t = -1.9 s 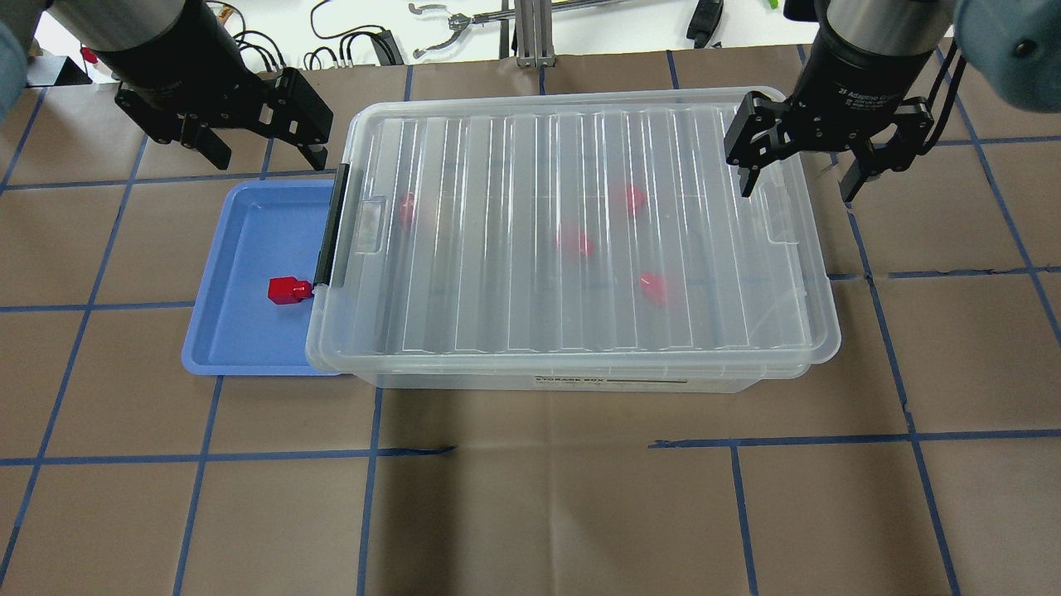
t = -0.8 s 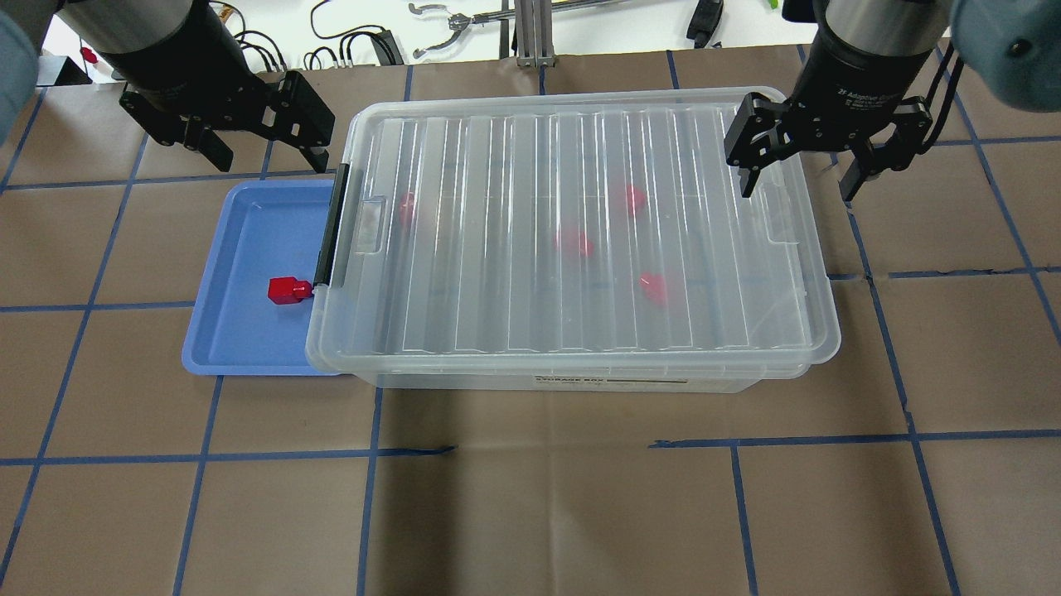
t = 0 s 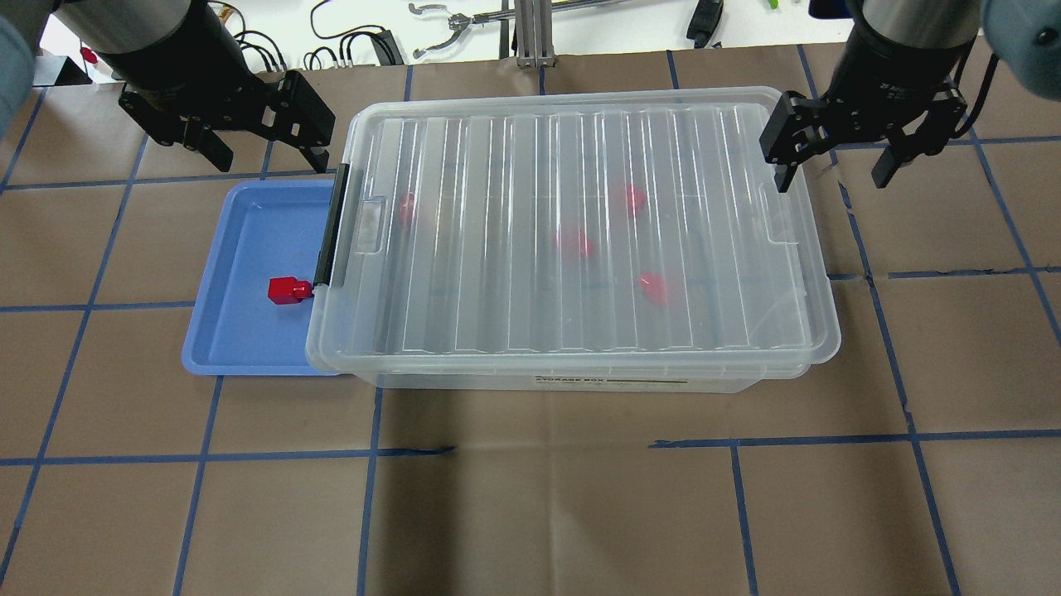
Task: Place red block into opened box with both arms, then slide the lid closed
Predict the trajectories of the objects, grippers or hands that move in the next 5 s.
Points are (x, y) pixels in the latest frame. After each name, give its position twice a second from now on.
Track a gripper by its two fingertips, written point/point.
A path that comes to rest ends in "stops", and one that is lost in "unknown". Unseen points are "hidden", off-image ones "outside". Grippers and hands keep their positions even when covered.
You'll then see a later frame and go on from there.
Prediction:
clear ribbed plastic lid: (574, 233) (574, 233) (574, 233) (580, 233) (605, 231) (642, 230) (670, 229) (703, 229) (737, 230) (764, 230) (764, 230)
robot's left gripper: (234, 165)/(321, 165) (232, 164)/(320, 166) (231, 162)/(319, 165) (231, 162)/(318, 165) (229, 152)/(313, 163) (227, 139)/(301, 161) (230, 153)/(274, 202) (248, 192)/(255, 250) (247, 222)/(233, 278) (256, 238)/(242, 290) (278, 260)/(266, 309)
robot's right gripper: (783, 186)/(873, 183) (829, 183)/(911, 176) (801, 215)/(873, 208) (794, 235)/(864, 228) (821, 233)/(890, 224) (859, 226)/(928, 216) (885, 223)/(954, 212) (926, 223)/(996, 210) (976, 228)/(1047, 214) (998, 215)/outside (975, 167)/outside

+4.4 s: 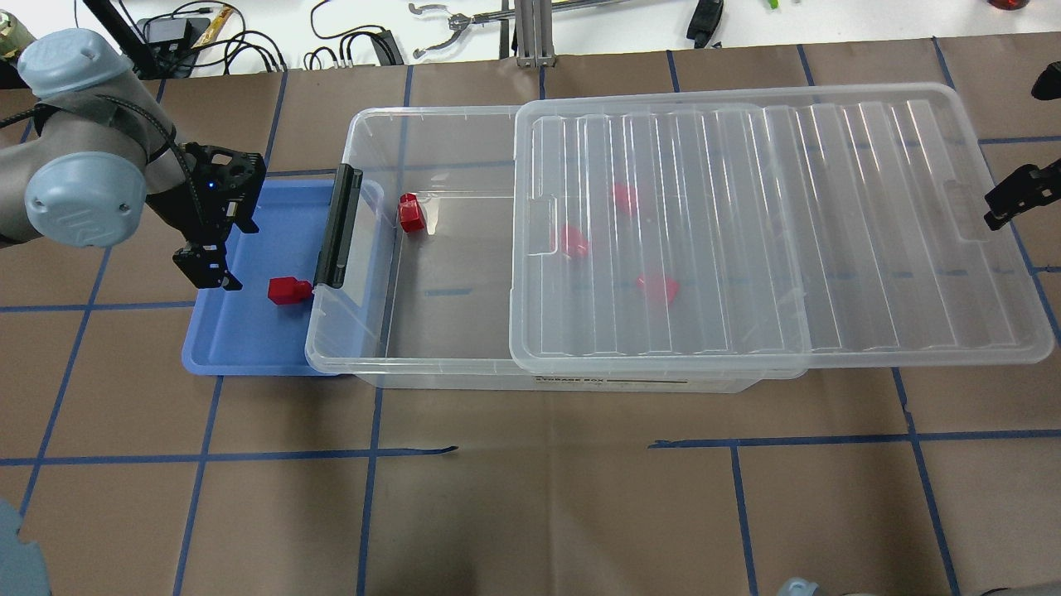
red block: (288, 290) (288, 290) (289, 290) (286, 283) (271, 256) (251, 235) (324, 223) (401, 224) (431, 255) (454, 272) (461, 282)
robot's left gripper: (252, 235)/(237, 287) (274, 256)/(263, 305) (286, 271)/(274, 314) (284, 277)/(279, 300) (265, 242)/(260, 262) (245, 225)/(238, 248) (326, 200)/(320, 224) (392, 214)/(392, 237) (423, 244)/(424, 264) (447, 264)/(447, 284) (455, 273)/(455, 292)
robot's right gripper: (995, 220)/outside (989, 176)/outside (882, 140)/(973, 145) (743, 153)/(834, 160) (712, 177)/(807, 182) (715, 175)/(809, 180) (718, 166)/(814, 170) (717, 167)/(813, 171) (716, 171)/(810, 175) (721, 170)/(816, 175) (740, 165)/(835, 172)

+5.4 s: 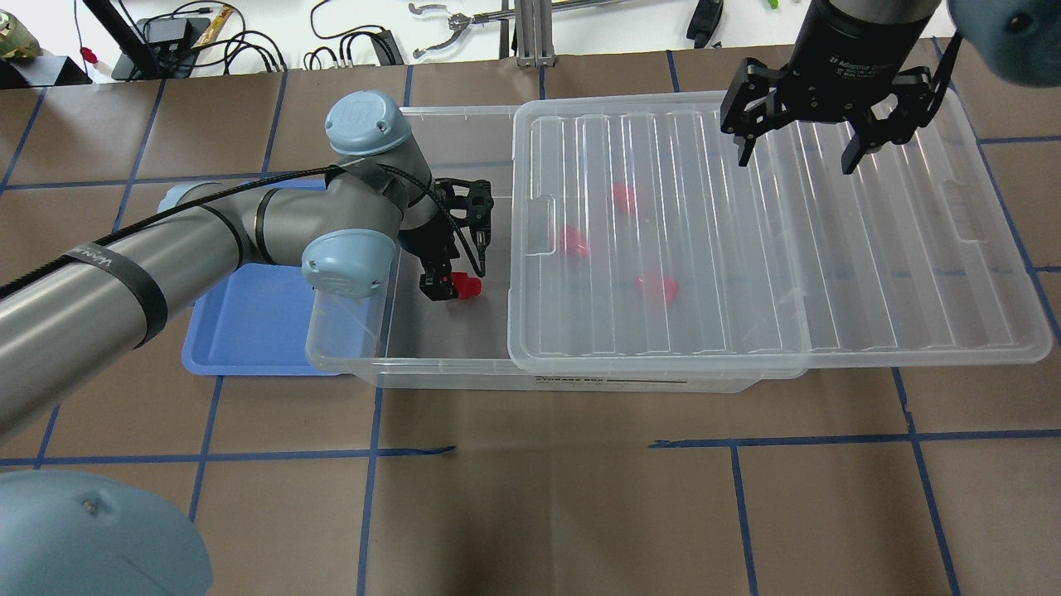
clear ribbed plastic lid: (764, 230) (764, 230) (764, 230) (764, 230) (764, 230) (764, 230) (759, 230) (737, 231) (706, 230) (663, 230) (626, 232)
robot's left gripper: (453, 259)/(452, 293) (428, 224)/(425, 281) (383, 184)/(390, 249) (343, 169)/(376, 227) (293, 168)/(350, 213) (285, 163)/(365, 180) (281, 160)/(363, 171) stops
robot's right gripper: (745, 161)/(840, 168) (757, 159)/(851, 165) (860, 147)/(950, 146) (989, 159)/outside (1053, 188)/outside (1046, 219)/outside (1018, 240)/outside (987, 246)/outside (951, 242)/(1025, 243) (906, 235)/(977, 236) (871, 235)/(941, 238)

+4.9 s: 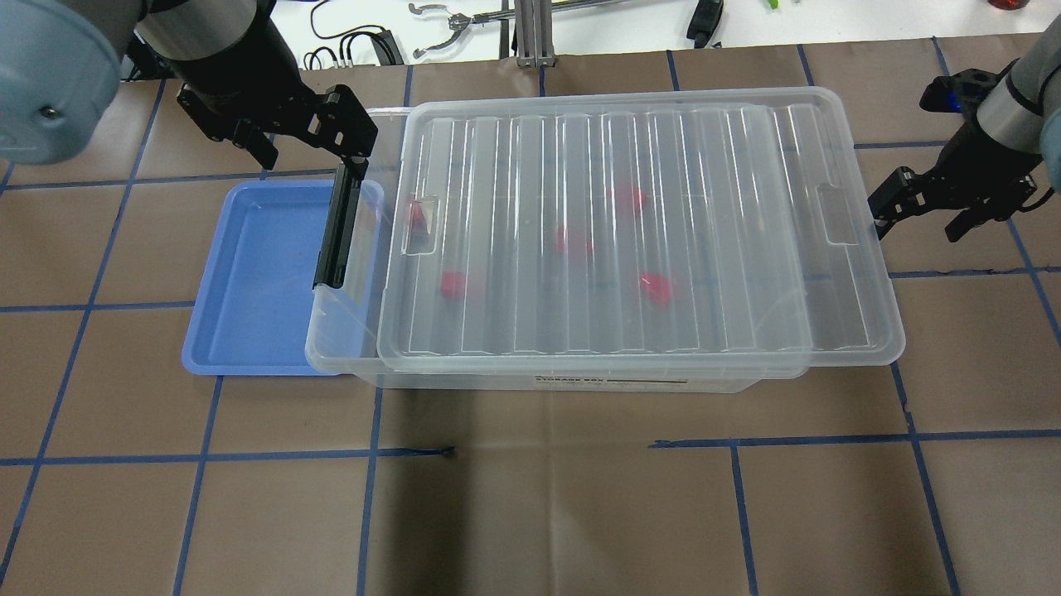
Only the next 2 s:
clear ribbed plastic lid: (632, 232) (599, 233) (574, 233) stops
robot's right gripper: (878, 234)/(949, 236) (841, 236)/(910, 241) (818, 233)/(887, 238) (837, 188)/(915, 192) (769, 147)/(859, 156)

